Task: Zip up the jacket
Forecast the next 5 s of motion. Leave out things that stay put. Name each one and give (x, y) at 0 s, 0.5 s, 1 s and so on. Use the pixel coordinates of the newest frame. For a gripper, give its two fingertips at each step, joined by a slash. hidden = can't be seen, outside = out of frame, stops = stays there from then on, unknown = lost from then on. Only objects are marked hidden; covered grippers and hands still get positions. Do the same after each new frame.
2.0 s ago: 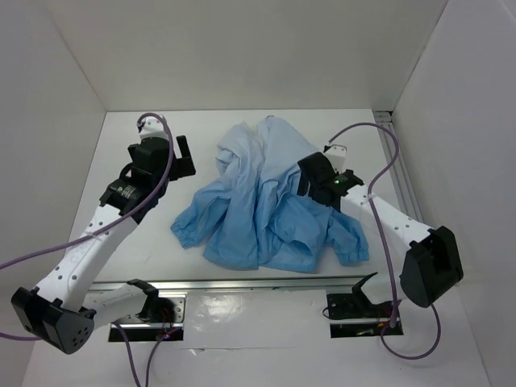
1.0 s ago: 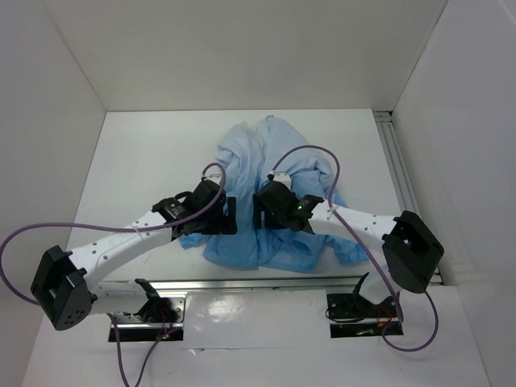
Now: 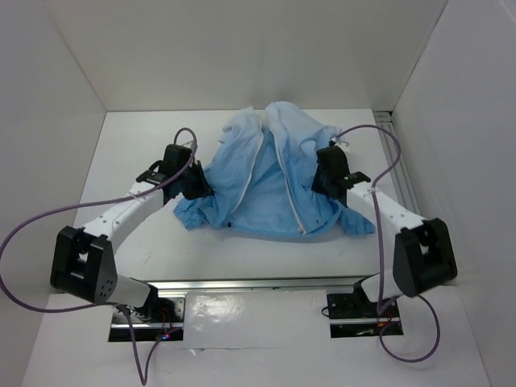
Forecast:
light blue zip jacket: (274, 177) (277, 160) (277, 161) (277, 162) stops
robot's left gripper: (213, 192)/(213, 192) (204, 164)/(223, 157) (198, 196)/(216, 190) (212, 220)/(228, 215) (212, 215)/(227, 210) (212, 213)/(228, 208) (219, 221)/(235, 215) (222, 209)/(243, 210) (234, 218)/(251, 221) (246, 222)/(256, 222) (252, 221)/(253, 221)
robot's right gripper: (318, 186)/(318, 186) (309, 149)/(323, 153) (253, 194)/(265, 194) (235, 199)/(248, 199) (229, 201)/(239, 199) (234, 194)/(244, 191) (242, 195)/(242, 195) (243, 194)/(243, 194) (248, 192)/(248, 192) stops

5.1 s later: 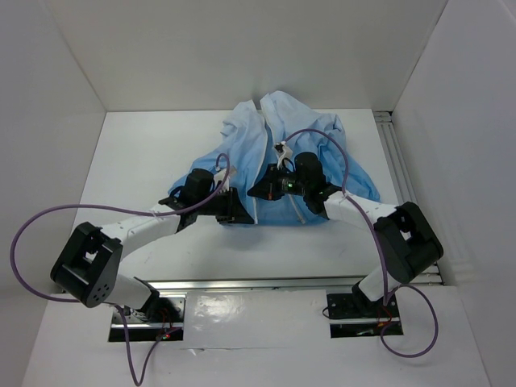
robot's left gripper: (252, 221)/(253, 221) (247, 223)/(248, 222) (249, 216)/(250, 215) (249, 217)/(250, 217) (250, 216)/(251, 216) (251, 215)/(252, 215) (252, 213)/(253, 213) (248, 207)/(249, 206) stops
robot's right gripper: (248, 192)/(248, 192) (264, 189)/(272, 188) (304, 216)/(311, 216) (305, 214)/(317, 214) (302, 208)/(316, 208) (307, 209)/(307, 209) (297, 197)/(297, 197) (272, 219)/(282, 218) (264, 230)/(277, 228) (269, 224)/(269, 224) (281, 220)/(281, 220)

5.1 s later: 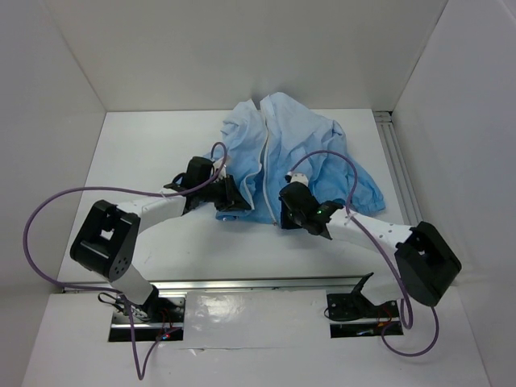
robot's left gripper: (249, 207)/(250, 207) (249, 205)/(250, 205) (258, 199)/(258, 199) (253, 202)/(254, 202) (237, 203)/(238, 202) stops
robot's right gripper: (282, 220)/(282, 220) (280, 186)/(280, 186) (272, 200)/(272, 200) (280, 204)/(280, 204) (260, 208)/(260, 208) (253, 210)/(253, 210) (251, 207)/(251, 207) stops

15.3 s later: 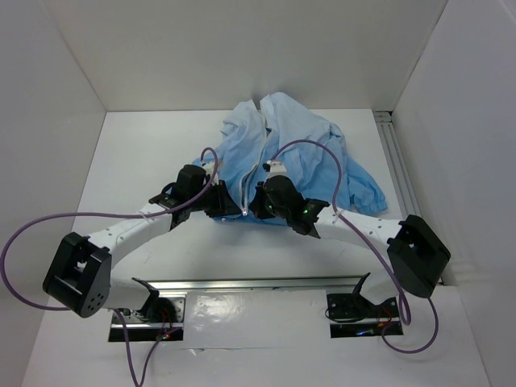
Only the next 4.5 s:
robot's left gripper: (239, 211)/(240, 211) (242, 211)/(243, 211) (243, 214)/(244, 213) (244, 213)/(245, 213) (244, 215)/(245, 215) (244, 220)/(245, 220) (245, 224)/(246, 224) (244, 229)/(245, 229) (242, 235)/(243, 235) (242, 235)/(243, 235)
robot's right gripper: (250, 206)/(250, 206) (249, 203)/(249, 203) (251, 202)/(251, 202) (251, 201)/(251, 201) (253, 203)/(253, 203) (252, 204)/(252, 204) (254, 201)/(257, 201) (259, 210)/(262, 208) (256, 235)/(259, 227) (249, 244)/(251, 235)

